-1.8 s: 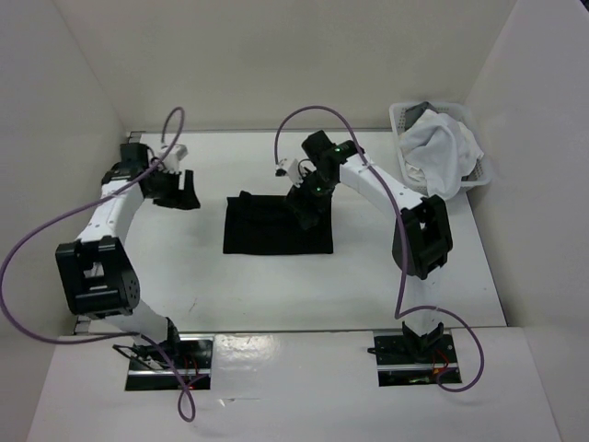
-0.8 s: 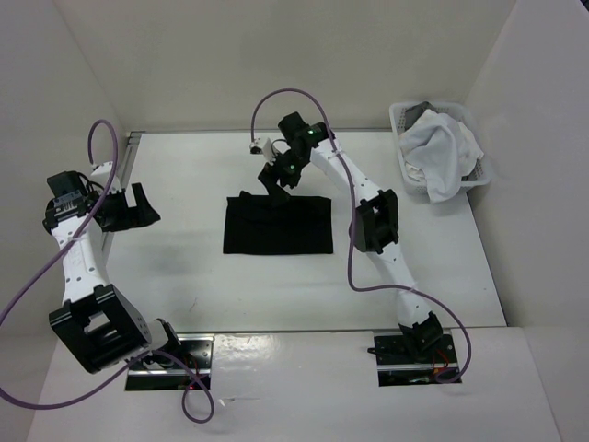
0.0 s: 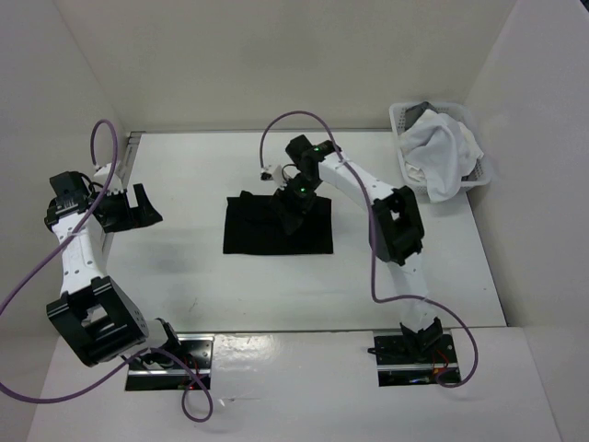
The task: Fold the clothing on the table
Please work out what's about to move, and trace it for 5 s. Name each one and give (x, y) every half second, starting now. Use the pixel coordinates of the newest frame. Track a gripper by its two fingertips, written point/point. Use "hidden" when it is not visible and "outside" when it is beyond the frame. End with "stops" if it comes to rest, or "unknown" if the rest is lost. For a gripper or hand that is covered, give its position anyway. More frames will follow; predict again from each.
robot's left gripper: (134, 222)/(161, 217) (135, 222)/(162, 217) (134, 221)/(161, 217) (128, 220)/(156, 216) (122, 221)/(152, 216) (120, 222)/(149, 217) (118, 221)/(148, 216) stops
robot's right gripper: (287, 232)/(296, 215) (286, 261)/(293, 239) (277, 231)/(292, 208) (277, 221)/(294, 200) (274, 201)/(290, 181) (266, 223)/(278, 203) (266, 231)/(276, 211) (259, 262)/(264, 241) (266, 281)/(267, 260) (252, 244)/(258, 217) (244, 227)/(253, 203)

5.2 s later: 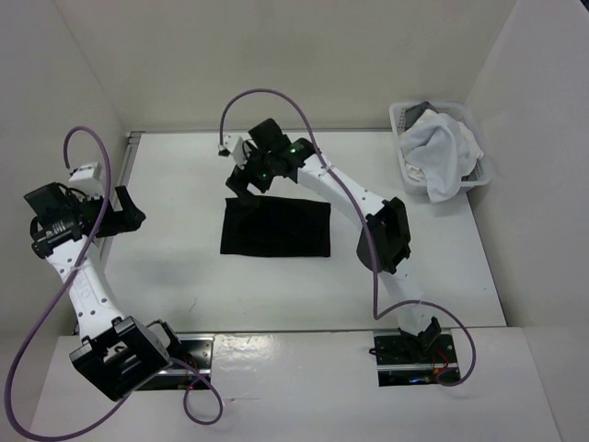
robot's right gripper: (241, 204)/(251, 179) (247, 221)/(257, 201) (248, 234)/(256, 215) (241, 250)/(247, 231) (241, 257)/(247, 237) (248, 262)/(253, 241) (249, 275)/(254, 254) (239, 249)/(243, 223) (251, 260)/(257, 236) (258, 257)/(265, 234) (263, 263)/(270, 240)

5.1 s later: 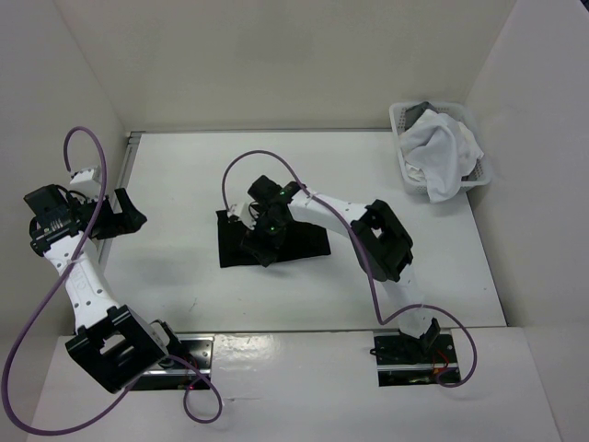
robot's left gripper: (115, 223)/(145, 217) (117, 223)/(146, 217) (187, 216)/(210, 223) (215, 212)/(224, 216) (217, 208)/(226, 213) (217, 211)/(225, 216) (228, 218)/(228, 218) (225, 225)/(225, 225) (219, 231)/(219, 231) (215, 234)/(215, 234) (215, 234)/(215, 234)
robot's right gripper: (264, 265)/(271, 242) (267, 268)/(274, 245) (274, 241)/(284, 216) (324, 224)/(342, 207) (325, 224)/(344, 207) (325, 225)/(343, 208) (324, 226)/(342, 209) (320, 230)/(339, 216) (305, 247)/(324, 232) (309, 240)/(320, 231) (308, 239)/(321, 230)

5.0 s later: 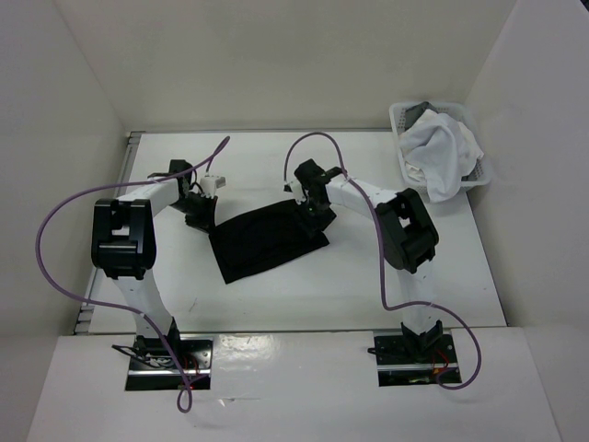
robot's left gripper: (215, 234)/(215, 234) (215, 234)/(215, 234) (215, 234)/(215, 234) (215, 234)/(215, 234) (215, 234)/(215, 234) (215, 234)/(215, 234) (215, 235)/(215, 235) (214, 235)/(214, 235) (189, 217)/(212, 222) (166, 221)/(192, 221) (166, 221)/(192, 221)
robot's right gripper: (308, 239)/(321, 230) (309, 228)/(317, 221) (308, 229)/(315, 223) (307, 234)/(313, 230) (311, 232)/(311, 232) (314, 236)/(314, 236) (319, 239)/(323, 235) (304, 225)/(319, 213) (277, 250)/(292, 235) (286, 254)/(304, 238) (288, 248)/(305, 231)

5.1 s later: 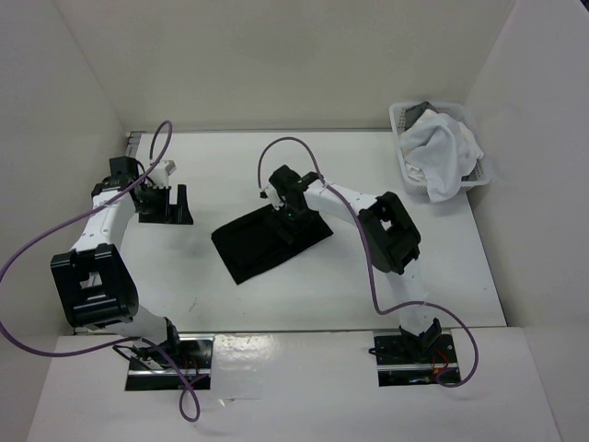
black garment: (271, 239) (274, 227) stops
robot's left gripper: (166, 221)/(192, 221) (191, 227)/(214, 229) (212, 230)/(223, 230) (220, 229)/(227, 229) (224, 232)/(224, 232) stops
robot's right gripper: (289, 244)/(306, 226) (283, 222)/(300, 205) (324, 212)/(343, 200) (327, 216)/(346, 204) (328, 220)/(347, 208) (329, 215)/(346, 209) (320, 208)/(334, 204) (315, 206)/(327, 202) (307, 210)/(314, 207) (313, 211)/(313, 211) (311, 205)/(311, 205)

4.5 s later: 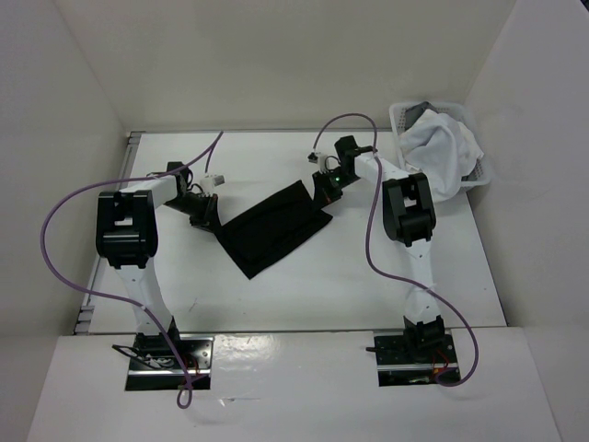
black garment: (273, 229) (272, 227) (264, 236) (255, 244) (251, 247) stops
robot's left gripper: (223, 234)/(223, 234) (223, 234)/(223, 234) (223, 234)/(223, 234) (222, 233)/(222, 233) (223, 233)/(223, 233) (223, 233)/(223, 233) (223, 233)/(223, 233) (213, 232)/(223, 232) (155, 186)/(179, 189) (239, 231)/(247, 234) (240, 250)/(246, 248)
robot's right gripper: (313, 211)/(313, 211) (311, 205)/(311, 205) (275, 207)/(275, 207) (263, 228)/(263, 228) (245, 240)/(245, 240) (247, 250)/(247, 250) (235, 257)/(237, 248) (239, 261)/(243, 249) (296, 222)/(303, 210) (327, 229)/(336, 219) (327, 227)/(336, 217)

